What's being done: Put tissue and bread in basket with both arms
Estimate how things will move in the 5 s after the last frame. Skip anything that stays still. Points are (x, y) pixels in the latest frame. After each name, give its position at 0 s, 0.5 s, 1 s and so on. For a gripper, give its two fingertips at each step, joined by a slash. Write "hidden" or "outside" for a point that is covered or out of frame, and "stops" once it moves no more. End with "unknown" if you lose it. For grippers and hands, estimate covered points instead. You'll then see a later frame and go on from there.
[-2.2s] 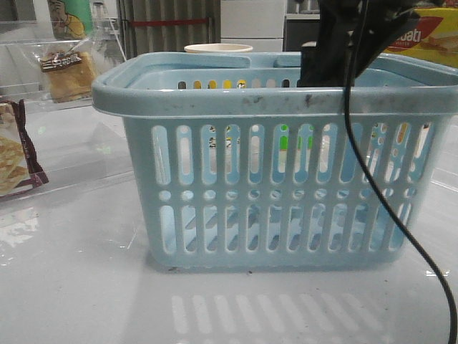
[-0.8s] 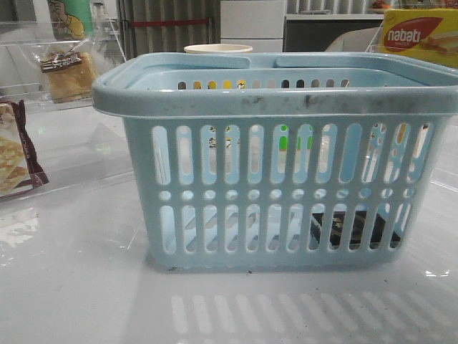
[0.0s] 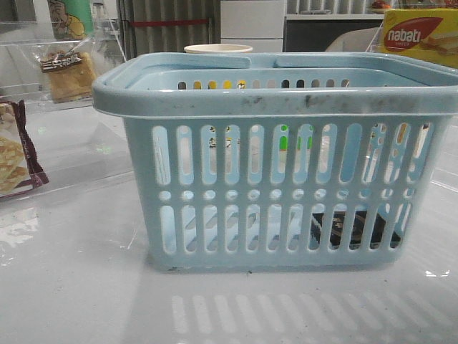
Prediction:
bread in clear wrapper: (67, 73) (67, 73) (67, 73) (67, 73) (67, 73) (67, 73) (68, 72) (68, 71) (68, 70) hidden (228, 27)

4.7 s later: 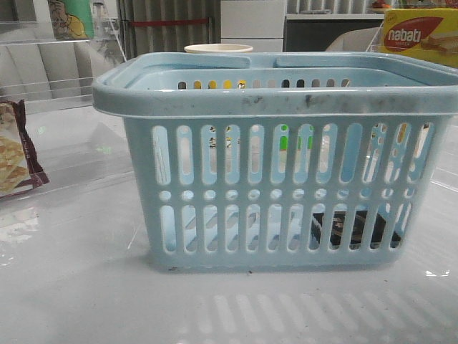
bread in clear wrapper: hidden (228, 27) (259, 152) (249, 193) stops
left gripper: outside outside (242, 131)/(258, 129) (217, 23)/(251, 25) outside outside outside outside outside outside outside

